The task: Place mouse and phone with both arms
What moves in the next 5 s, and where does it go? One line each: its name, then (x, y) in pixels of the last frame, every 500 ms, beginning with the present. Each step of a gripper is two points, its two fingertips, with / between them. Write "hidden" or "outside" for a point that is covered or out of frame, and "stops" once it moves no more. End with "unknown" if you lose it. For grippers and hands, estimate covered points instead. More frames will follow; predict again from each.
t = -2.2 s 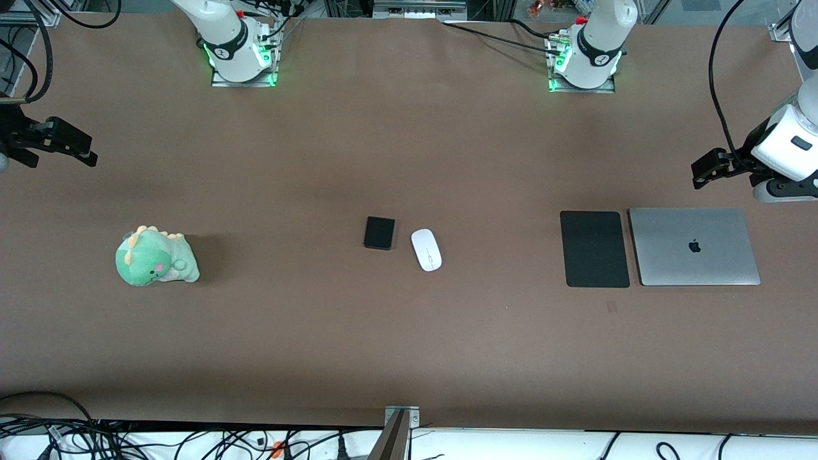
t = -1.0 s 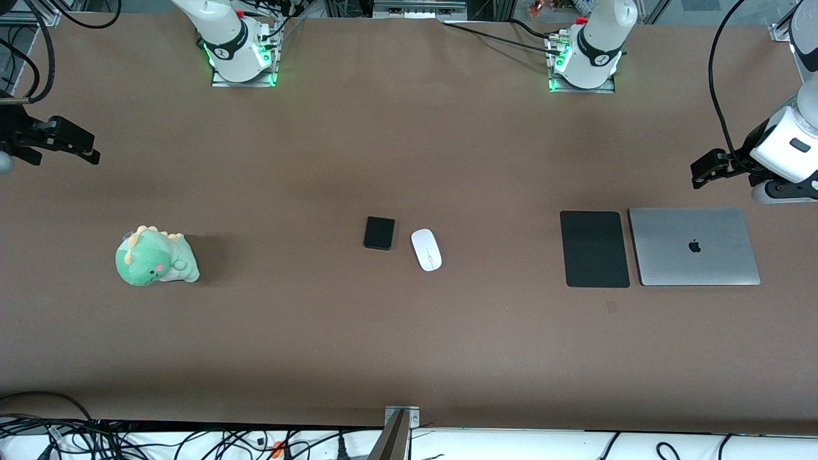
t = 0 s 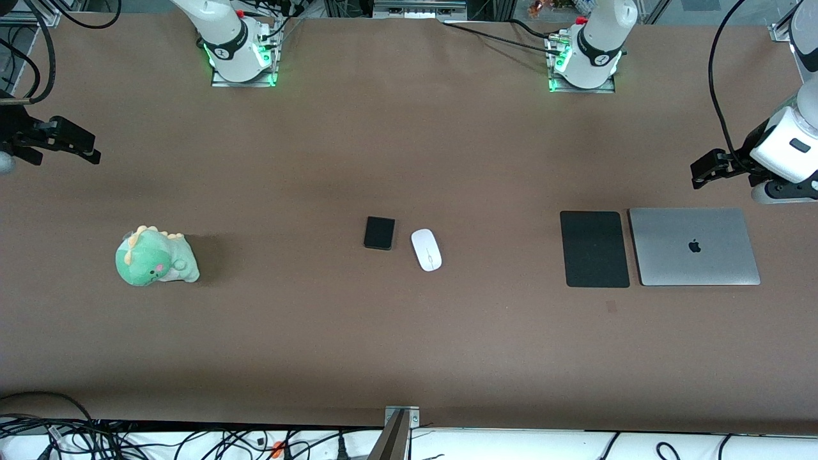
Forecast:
robot's left gripper: (696, 184)/(749, 181) (696, 184)/(749, 181) (696, 184)/(748, 181) (698, 184)/(750, 181) (698, 184)/(750, 181) (698, 184)/(750, 181) (697, 185)/(749, 182) (655, 201)/(700, 196) (552, 230)/(590, 217) (447, 248)/(480, 231) (416, 254)/(446, 239)
robot's right gripper: (43, 160)/(96, 159) (45, 159)/(97, 158) (46, 159)/(99, 158) (47, 160)/(100, 159) (50, 161)/(102, 160) (52, 161)/(104, 160) (57, 159)/(108, 158) (66, 159)/(115, 159) (86, 173)/(132, 172) stops

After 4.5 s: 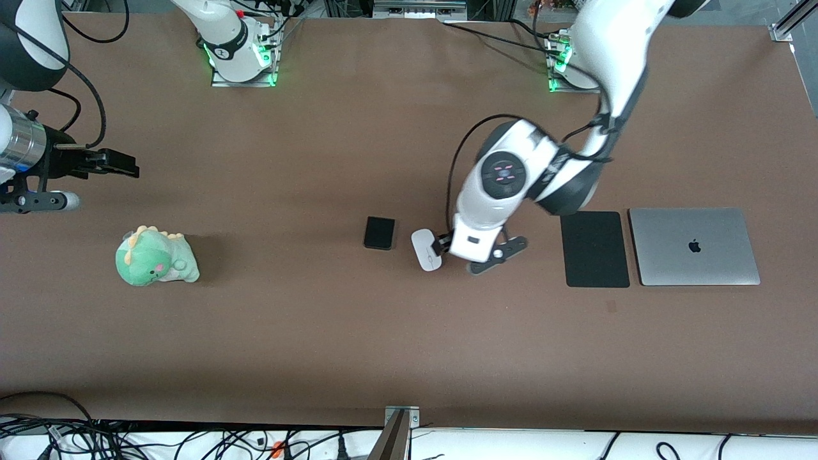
white computer mouse: (427, 249) hidden hidden hidden hidden hidden hidden hidden (597, 249) stops
robot's left gripper: (444, 249)/(477, 232) (416, 254)/(446, 239) (411, 253)/(440, 239) (412, 252)/(438, 240) (421, 259)/(441, 250) (512, 288)/(534, 278) (589, 274)/(614, 270) (589, 256)/(612, 254) (585, 249)/(607, 247) (581, 249)/(611, 247) (617, 252)/(656, 252)
robot's right gripper: (89, 174)/(135, 173) (90, 174)/(136, 173) (90, 174)/(136, 173) (90, 174)/(136, 173) (98, 177)/(144, 177) (193, 201)/(237, 205) (281, 225)/(319, 235) (344, 231)/(379, 237) (360, 236)/(393, 240) (360, 236)/(392, 238) (363, 231)/(393, 232)

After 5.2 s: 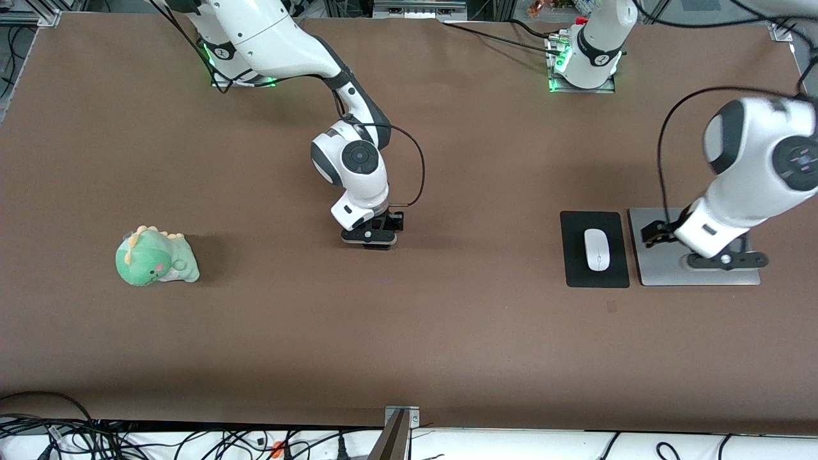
small black phone: (380, 233) (340, 251) (303, 260) (269, 260) (236, 259) stops
robot's left gripper: (648, 244)/(692, 243) (707, 203)/(759, 202) (716, 183)/(768, 182) (718, 183)/(770, 182) (714, 183)/(766, 183) (708, 183)/(761, 183) (709, 183)/(761, 183) (712, 192)/(761, 185) (714, 197)/(763, 188) (722, 198)/(771, 188) (724, 199)/(773, 188)
robot's right gripper: (364, 232)/(391, 233) (335, 245)/(362, 247) (272, 261)/(301, 261) (223, 257)/(251, 258) (222, 257)/(249, 258) (215, 259)/(248, 260) (207, 262)/(242, 264) (180, 249)/(218, 248) (114, 208)/(157, 206) (66, 191)/(115, 191) (44, 182)/(96, 182)

